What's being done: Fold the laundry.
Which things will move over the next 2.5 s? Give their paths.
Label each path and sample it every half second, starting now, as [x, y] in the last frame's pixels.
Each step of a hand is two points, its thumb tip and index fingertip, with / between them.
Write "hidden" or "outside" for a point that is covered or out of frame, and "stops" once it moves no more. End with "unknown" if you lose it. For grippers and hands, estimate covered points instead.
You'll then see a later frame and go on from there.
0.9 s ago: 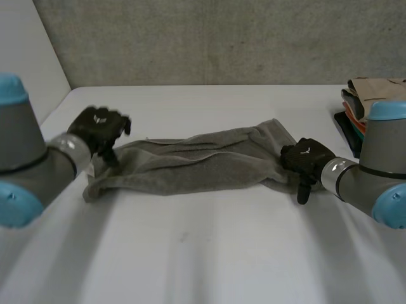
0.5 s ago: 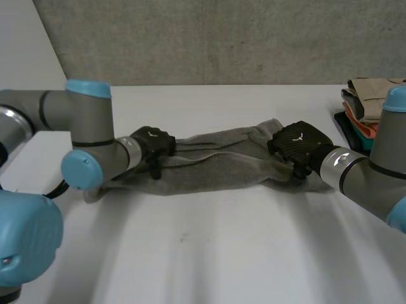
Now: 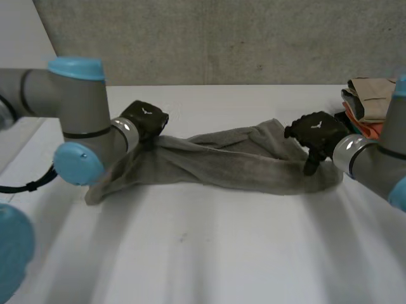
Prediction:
gray towel: [213, 162] [199, 110] [189, 82] [189, 150] [182, 155] [182, 155]
left black-gloved robot hand: [150, 145]/[160, 132] outside outside [114, 196]/[126, 169] [83, 184]/[93, 160] [107, 213]/[121, 185]
right black-gloved robot hand: [308, 173]/[287, 136] outside outside [296, 164]/[287, 151] [299, 167]/[290, 155] [298, 169]/[289, 156]

